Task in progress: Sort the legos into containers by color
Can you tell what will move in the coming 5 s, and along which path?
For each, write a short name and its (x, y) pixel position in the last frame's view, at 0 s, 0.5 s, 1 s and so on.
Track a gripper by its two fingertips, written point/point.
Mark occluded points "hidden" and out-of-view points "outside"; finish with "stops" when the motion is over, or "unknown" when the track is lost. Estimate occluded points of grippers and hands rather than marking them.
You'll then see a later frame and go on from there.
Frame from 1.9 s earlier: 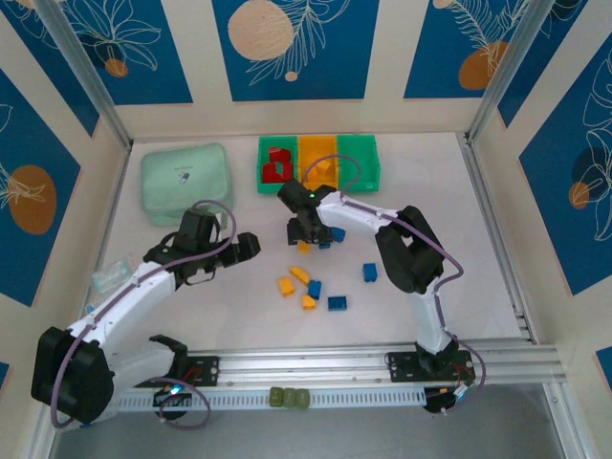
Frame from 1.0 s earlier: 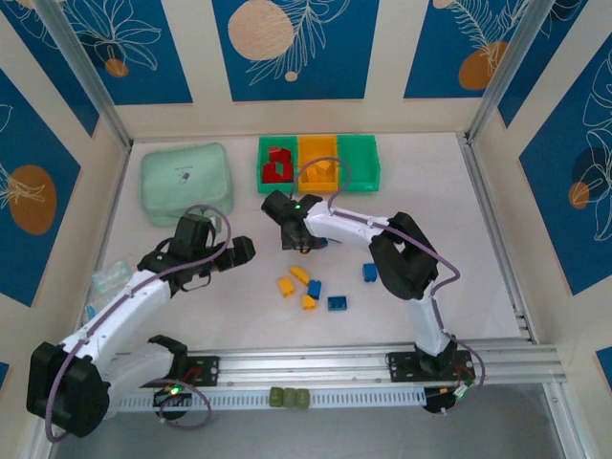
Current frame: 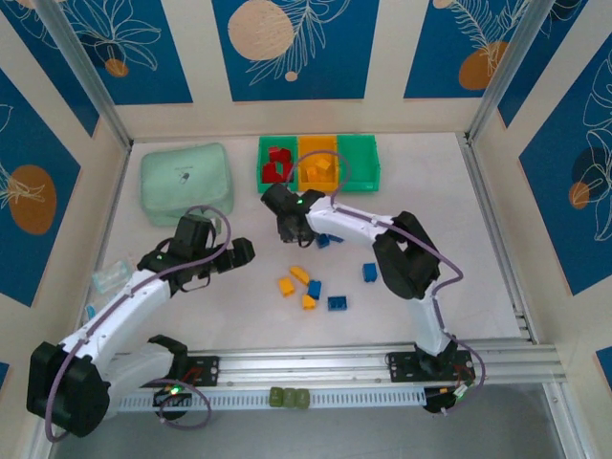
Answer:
long yellow lego brick: (299, 274) (299, 274) (299, 274) (299, 274) (299, 274) (301, 276) (305, 244) (308, 207) (310, 172) hidden hidden
robot's left gripper: (220, 262)/(249, 252) (236, 249)/(263, 238) (239, 239)/(266, 228) (225, 259)/(252, 248) (216, 275)/(244, 263) (216, 275)/(243, 262) (217, 272)/(245, 259) (233, 243)/(260, 231) (241, 232)/(267, 220) (230, 246)/(258, 236) (214, 277)/(242, 264)
robot's right gripper: (295, 233)/(305, 232) (310, 178)/(320, 179) (305, 168)/(323, 168) (292, 239)/(311, 232) (295, 277)/(310, 269) (297, 277)/(308, 271) (298, 258)/(306, 254) (314, 176)/(322, 175) (311, 157)/(326, 156) (299, 210)/(318, 205) (283, 273)/(305, 265)

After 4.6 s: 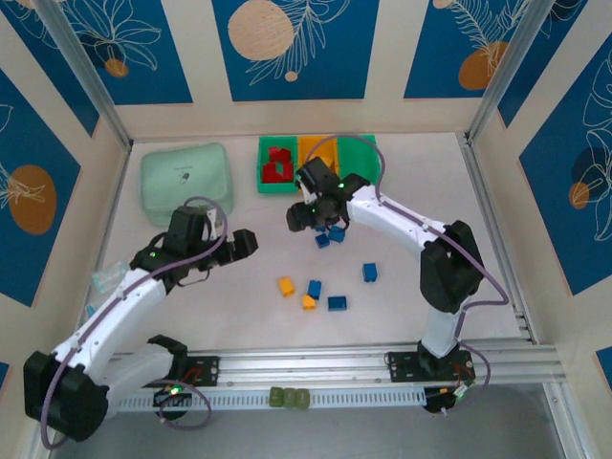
yellow lego brick: (286, 286) (287, 287) (288, 288) (302, 238) hidden hidden hidden (324, 163) stops
robot's left gripper: (226, 253)/(254, 243) (213, 279)/(241, 266) (210, 282)/(238, 267) (219, 275)/(246, 262) (237, 245)/(263, 234) (244, 237)/(269, 225) (238, 248)/(264, 237) (228, 274)/(254, 263) (221, 282)/(248, 268) (217, 282)/(243, 268) (215, 282)/(242, 269)
robot's right gripper: (296, 224)/(316, 219) (280, 278)/(302, 270) (282, 289)/(295, 284) (290, 256)/(300, 253) (312, 175)/(322, 176) (307, 165)/(325, 164) (303, 211)/(325, 207) (298, 280)/(321, 271) (302, 303)/(325, 294) (304, 307)/(323, 301) (304, 300)/(316, 297)

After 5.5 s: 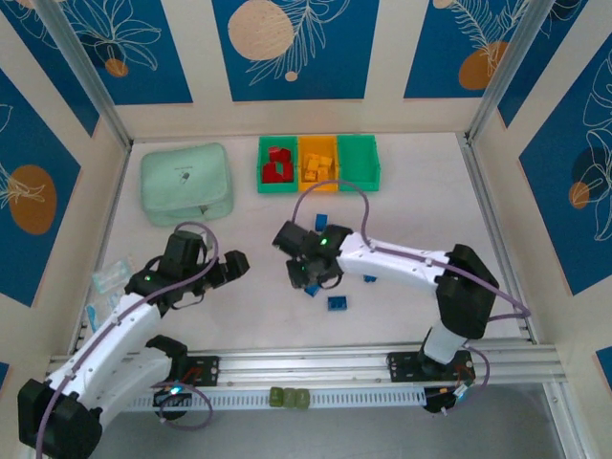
blue lego brick: (321, 222) (321, 222) (321, 222) (321, 222) (320, 221) (319, 221) (334, 190) (354, 164) hidden (360, 167) (360, 167)
robot's left gripper: (217, 278)/(244, 264) (229, 244)/(257, 232) (238, 229)/(265, 218) (233, 238)/(260, 227) (230, 251)/(257, 240) (230, 252)/(257, 241) (243, 249)/(270, 240) (260, 238)/(288, 230) (254, 240)/(283, 233) (246, 251)/(275, 245) (245, 252)/(274, 247)
robot's right gripper: (301, 277)/(312, 275) (315, 186)/(325, 186) (314, 155)/(330, 154) (307, 198)/(327, 195) (312, 222)/(332, 220) (315, 217)/(324, 216) (334, 182)/(343, 182) (352, 160)/(368, 161) (331, 192)/(353, 192) (324, 225)/(348, 228) (331, 229)/(349, 231)

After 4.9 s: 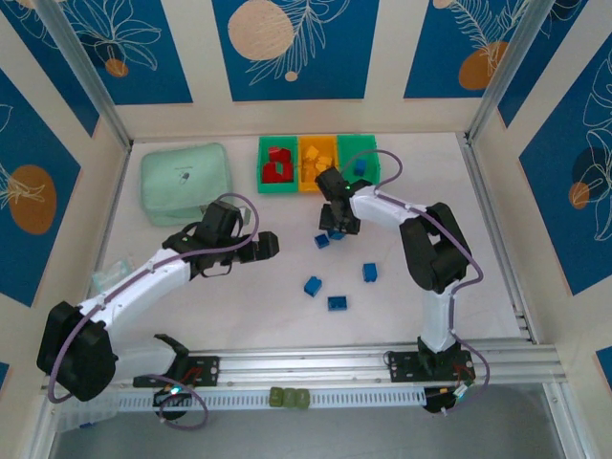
blue lego brick: (337, 233) hidden hidden (356, 159) (354, 158) (354, 158) (354, 158) (354, 158) (354, 158) hidden hidden
small blue lego brick: (322, 241) (322, 241) (322, 241) (322, 241) (322, 241) (322, 241) (322, 241) (327, 239) (355, 189) (349, 176) (349, 176)
robot's left gripper: (245, 252)/(274, 247) (245, 252)/(275, 247) (260, 244)/(290, 239) (272, 229)/(301, 224) (267, 235)/(296, 231) (248, 256)/(278, 251) (241, 257)/(272, 251) (242, 259)/(272, 253) (258, 244)/(288, 238) (267, 232)/(296, 227) (270, 233)/(299, 228)
robot's right gripper: (330, 226)/(348, 228) (334, 230)/(347, 232) (355, 187)/(368, 189) (352, 151)/(370, 154) (347, 183)/(369, 186) (317, 233)/(342, 230) (312, 244)/(332, 240) (320, 239)/(330, 237) (349, 187)/(359, 188) (353, 161)/(370, 164) (348, 171)/(368, 172)

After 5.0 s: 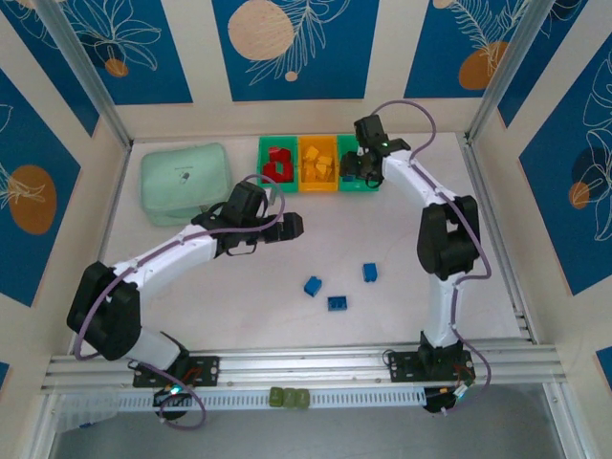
blue lego brick: (369, 273) (369, 273) (369, 273) (369, 271) (368, 269) (368, 216) (364, 181) (361, 174) hidden (361, 174) (361, 174)
robot's left gripper: (270, 233)/(299, 228) (267, 253)/(296, 250) (278, 265)/(306, 268) (285, 264)/(312, 269) (283, 260)/(311, 266) (288, 241)/(316, 249) (289, 225)/(319, 232) (284, 222)/(315, 227) (264, 239)/(294, 243) (239, 259)/(271, 260) (231, 265)/(263, 264)
robot's right gripper: (349, 171)/(368, 173) (355, 210)/(378, 213) (358, 264)/(385, 268) (358, 270)/(379, 272) (363, 269)/(375, 269) (364, 210)/(376, 213) (360, 158)/(374, 161) (348, 165)/(368, 168) (330, 216)/(354, 216) (307, 271)/(332, 266) (302, 287)/(322, 279)

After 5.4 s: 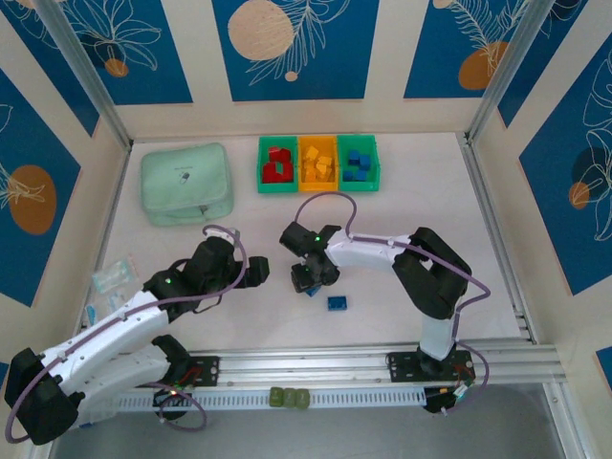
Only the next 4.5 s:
blue lego brick: (313, 286) (330, 232) (348, 185) (352, 167) hidden (350, 166) stops
robot's left gripper: (230, 265)/(262, 263) (235, 261)/(267, 260) (260, 242)/(291, 241) (264, 234)/(295, 232) (257, 233)/(288, 232) (240, 259)/(270, 259) (230, 272)/(261, 270) (230, 273)/(261, 271) (232, 272)/(263, 269) (249, 242)/(281, 241)
robot's right gripper: (305, 285)/(319, 280) (318, 245)/(333, 243) (345, 172)/(360, 174) (348, 152)/(368, 155) (332, 188)/(355, 188) (320, 262)/(346, 257) (328, 299)/(356, 295) (328, 301)/(348, 299) (331, 289)/(347, 288) (347, 206)/(363, 208)

